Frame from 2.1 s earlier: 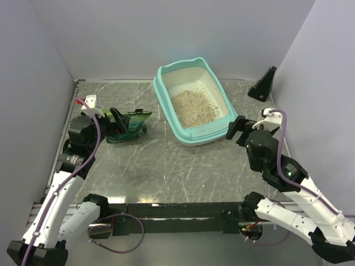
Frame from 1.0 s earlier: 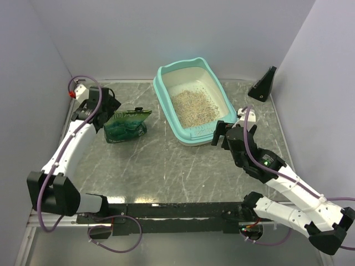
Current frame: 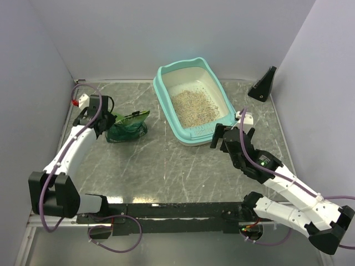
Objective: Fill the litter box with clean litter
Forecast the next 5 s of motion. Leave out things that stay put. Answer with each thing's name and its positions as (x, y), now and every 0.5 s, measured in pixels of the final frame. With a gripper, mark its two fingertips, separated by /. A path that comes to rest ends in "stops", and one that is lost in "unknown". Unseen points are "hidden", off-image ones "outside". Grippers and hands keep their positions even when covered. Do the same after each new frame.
green litter bag: (127, 127) (135, 140) (149, 148) (151, 148) stops
black bag clip: (135, 114) (146, 139) (157, 152) (158, 153) hidden hidden hidden hidden (205, 179) stops
robot's left gripper: (112, 121)/(112, 121) (123, 132)/(123, 132) (137, 140)/(137, 140) (128, 137)/(144, 135) (107, 133)/(125, 128) (106, 134)/(124, 128) (105, 134)/(124, 128) (106, 134)/(124, 129) stops
robot's right gripper: (214, 135)/(235, 138) (205, 143)/(225, 139) (178, 159)/(191, 142) (163, 162)/(173, 142) (155, 164)/(164, 146) (161, 150)/(161, 150) (183, 148)/(185, 147) (204, 171)/(205, 170) (199, 176)/(209, 173) (187, 156)/(200, 152) (166, 127)/(177, 120)

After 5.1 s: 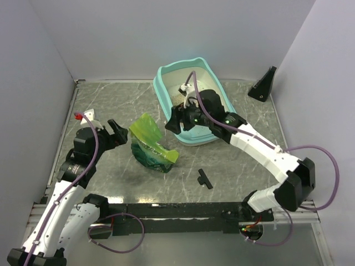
green litter bag: (151, 145) (151, 145) (151, 145) (151, 145) (151, 145) (150, 148) (151, 150) stops
robot's left gripper: (108, 135)/(126, 130) (110, 135)/(128, 131) (110, 135)/(128, 131) (111, 136)/(128, 131) (111, 136)/(128, 131) (106, 136)/(124, 131) (101, 136)/(120, 130) (100, 136)/(118, 129) (101, 132)/(120, 129) stops
robot's right gripper: (165, 127)/(176, 120) (155, 131)/(163, 124) (148, 127)/(155, 119) (147, 131)/(152, 124) (150, 132)/(150, 132) (140, 131)/(140, 131) (143, 124)/(143, 124) (141, 138)/(141, 138) (142, 141)/(142, 141) (145, 147)/(155, 134) (172, 141)/(174, 139)

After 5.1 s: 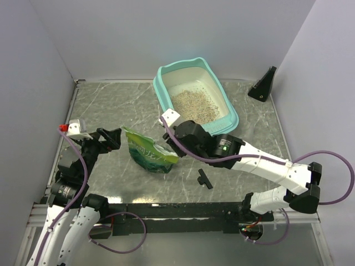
robot's right gripper: (171, 144)/(175, 139) (167, 148)/(175, 138) (163, 150)/(171, 139) (159, 156)/(167, 145) (166, 144)/(166, 144) (171, 140)/(171, 140) (172, 130)/(184, 122) (226, 134)/(243, 136) (235, 148)/(249, 155) (230, 151)/(242, 157) (240, 150)/(240, 150)

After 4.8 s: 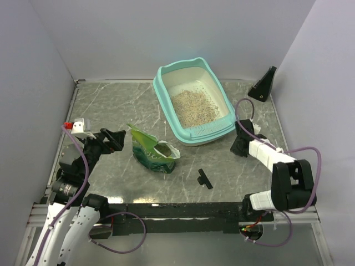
clear plastic scoop: hidden (240, 105) (208, 106) (168, 148) (167, 167) (162, 176) (160, 179) (159, 182) (157, 180) (157, 171) (156, 150)
robot's left gripper: (106, 132)/(124, 131) (107, 132)/(125, 131) (119, 128)/(135, 136) (134, 133)/(143, 155) (142, 146)/(146, 172) (144, 153)/(144, 180) (146, 158)/(144, 182) (145, 162)/(144, 179) (145, 170)/(145, 171) (145, 161)/(145, 161) (135, 141)/(135, 142)
robot's right gripper: (236, 153)/(236, 153) (244, 137)/(244, 137) (211, 139)/(211, 139) (192, 173)/(192, 173) (196, 190)/(196, 190) (192, 196)/(192, 196) (189, 198)/(189, 198) (188, 200)/(188, 200) (187, 201)/(187, 201) (183, 195)/(181, 185) (171, 158)/(180, 142)

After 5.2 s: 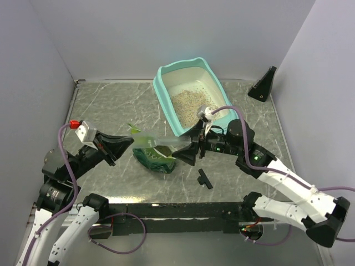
clear plastic scoop: (155, 141) (155, 138) (155, 134) (159, 140) (159, 141) (159, 141) (159, 142) (162, 141) (172, 144) (186, 150) (187, 156)
robot's left gripper: (133, 138)/(133, 138) (131, 135)/(131, 135) (135, 134)/(135, 134) (137, 139)/(137, 139) (138, 141)/(139, 141) (138, 140)/(139, 140) (139, 140)/(139, 141) (134, 136)/(143, 142) (125, 121)/(139, 134) (137, 123)/(145, 141) (144, 122)/(148, 138)
robot's right gripper: (172, 153)/(179, 137) (184, 149)/(183, 135) (185, 150)/(182, 136) (184, 148)/(182, 133) (184, 145)/(181, 133) (182, 147)/(179, 136) (180, 144)/(178, 140) (181, 146)/(180, 143) (202, 144)/(203, 140) (208, 155)/(210, 152) (211, 161)/(213, 157)

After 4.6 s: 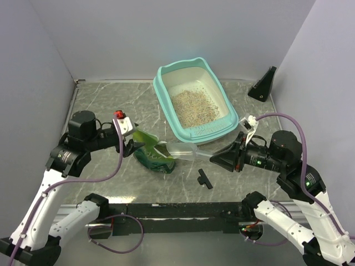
clear plastic scoop: (187, 152) (187, 157) (186, 161) (185, 163) (186, 164) (188, 154) (185, 146) (174, 147) (173, 147) (175, 149) (169, 148)
robot's left gripper: (138, 126)/(145, 143) (143, 121)/(148, 138) (144, 118)/(149, 136) (143, 123)/(147, 140) (147, 132)/(148, 134) (141, 139)/(141, 139) (138, 147)/(138, 147) (138, 147)/(138, 147) (144, 144)/(144, 144) stops
robot's right gripper: (211, 157)/(213, 154) (211, 162)/(213, 159) (210, 165)/(211, 162) (209, 167)/(211, 164) (210, 169)/(211, 165) (211, 159)/(213, 156) (206, 148)/(209, 145) (192, 147)/(195, 144) (192, 148)/(195, 145) (193, 153)/(196, 149) (189, 151)/(192, 148)

